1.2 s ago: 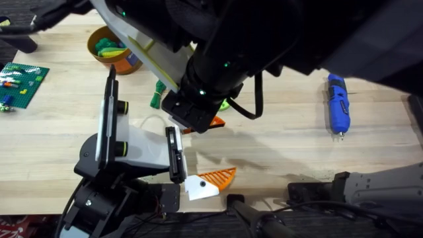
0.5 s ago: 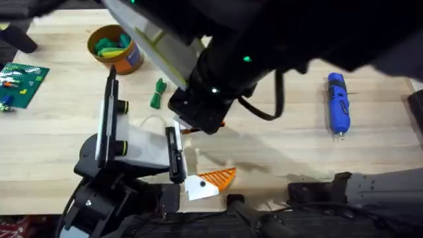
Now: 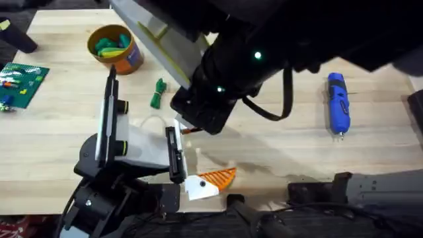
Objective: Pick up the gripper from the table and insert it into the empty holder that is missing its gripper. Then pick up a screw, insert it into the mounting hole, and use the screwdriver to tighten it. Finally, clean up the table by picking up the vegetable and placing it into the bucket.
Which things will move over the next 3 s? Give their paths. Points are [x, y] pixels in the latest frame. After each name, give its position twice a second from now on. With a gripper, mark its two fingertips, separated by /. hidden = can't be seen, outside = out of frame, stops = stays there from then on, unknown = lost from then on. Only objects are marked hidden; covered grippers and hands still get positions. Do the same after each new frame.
right gripper: [201, 128]/[208, 118] [200, 129]/[206, 120] [199, 129]/[206, 120] [199, 129]/[206, 120] [198, 129]/[206, 119] [196, 132]/[207, 118] [194, 134]/[209, 117]

